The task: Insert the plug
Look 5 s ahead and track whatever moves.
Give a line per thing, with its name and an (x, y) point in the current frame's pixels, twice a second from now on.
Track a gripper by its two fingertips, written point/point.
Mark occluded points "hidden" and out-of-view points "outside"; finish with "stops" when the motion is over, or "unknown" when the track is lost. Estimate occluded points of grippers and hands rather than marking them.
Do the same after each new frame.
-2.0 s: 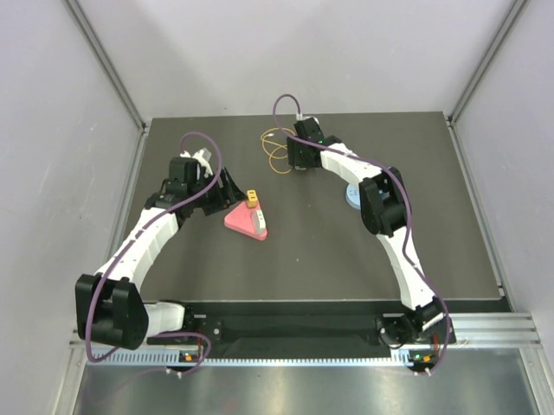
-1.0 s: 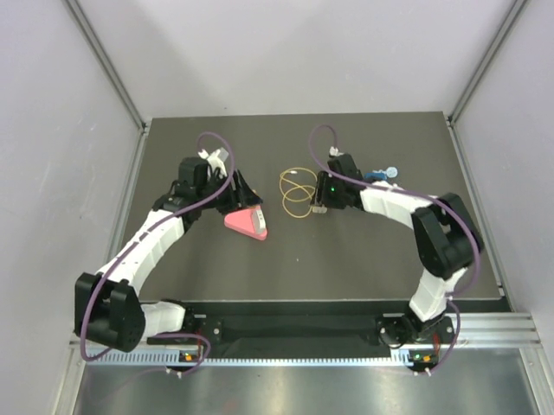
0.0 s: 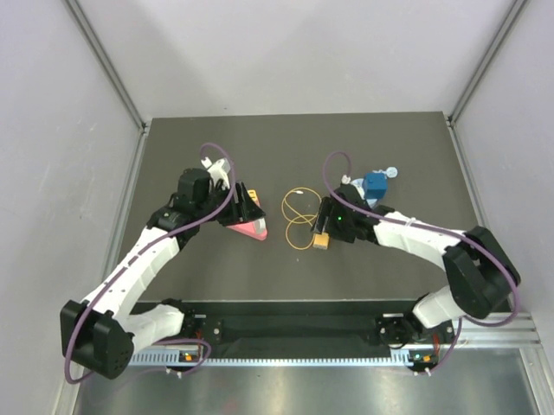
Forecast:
yellow plug with cable: (321, 241) (322, 241) (322, 241) hidden hidden hidden (324, 239) (323, 246) (328, 237) (366, 197) (423, 176)
robot's left gripper: (250, 216)/(265, 214) (283, 228)/(296, 230) (308, 237)/(324, 241) (314, 242)/(329, 247) (317, 239)/(329, 244) (309, 238)/(320, 246) (314, 244)/(322, 256) (313, 243)/(321, 255) (304, 230)/(323, 254) (285, 212)/(310, 232) (258, 193)/(290, 204)
robot's right gripper: (313, 230)/(333, 235) (350, 206)/(371, 216) (378, 197)/(399, 209) (378, 201)/(399, 211) (375, 204)/(396, 214) (350, 223)/(362, 229) (326, 235)/(335, 238) (317, 238)/(323, 242) (318, 232)/(321, 233) (370, 194)/(376, 196) (418, 170)/(427, 173)

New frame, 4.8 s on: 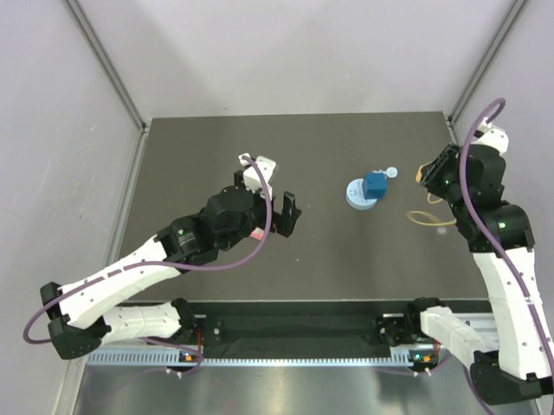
yellow plug with cable: (423, 176) hidden hidden hidden hidden hidden hidden hidden (352, 187) stops
robot's left gripper: (269, 195)/(300, 209) (249, 190)/(278, 192) (242, 201)/(268, 199) (241, 200)/(267, 199) (241, 200)/(267, 199) (239, 200)/(266, 198) (239, 199)/(266, 198) (238, 199)/(265, 197) (238, 192)/(264, 190) (233, 194)/(260, 192) (233, 194)/(260, 192)
robot's right gripper: (427, 169)/(435, 172) (370, 184)/(378, 184) (354, 178)/(360, 178) (353, 183)/(360, 182) (354, 185)/(361, 185) (354, 187)/(360, 186) (352, 186)/(359, 186) (350, 185)/(357, 185) (349, 183)/(356, 183) (341, 180)/(359, 180) (347, 182)/(358, 182)

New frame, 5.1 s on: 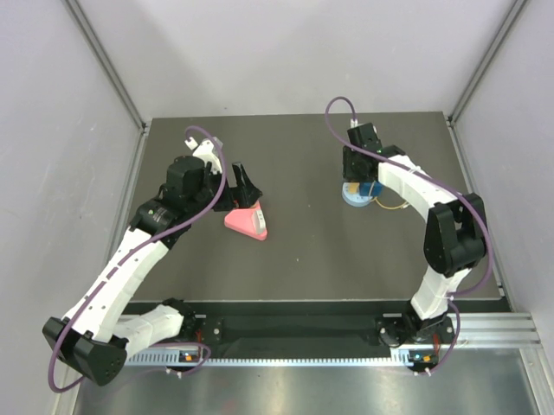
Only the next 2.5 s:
robot's left gripper: (233, 195)/(260, 192) (233, 195)/(260, 192) (234, 197)/(260, 194) (233, 197)/(260, 194) (235, 182)/(261, 182) (236, 177)/(261, 182)
robot's right gripper: (347, 179)/(358, 179) (349, 181)/(354, 181) (348, 179)/(352, 179) (342, 178)/(359, 178) (352, 194)/(382, 194) (365, 204)/(393, 202)

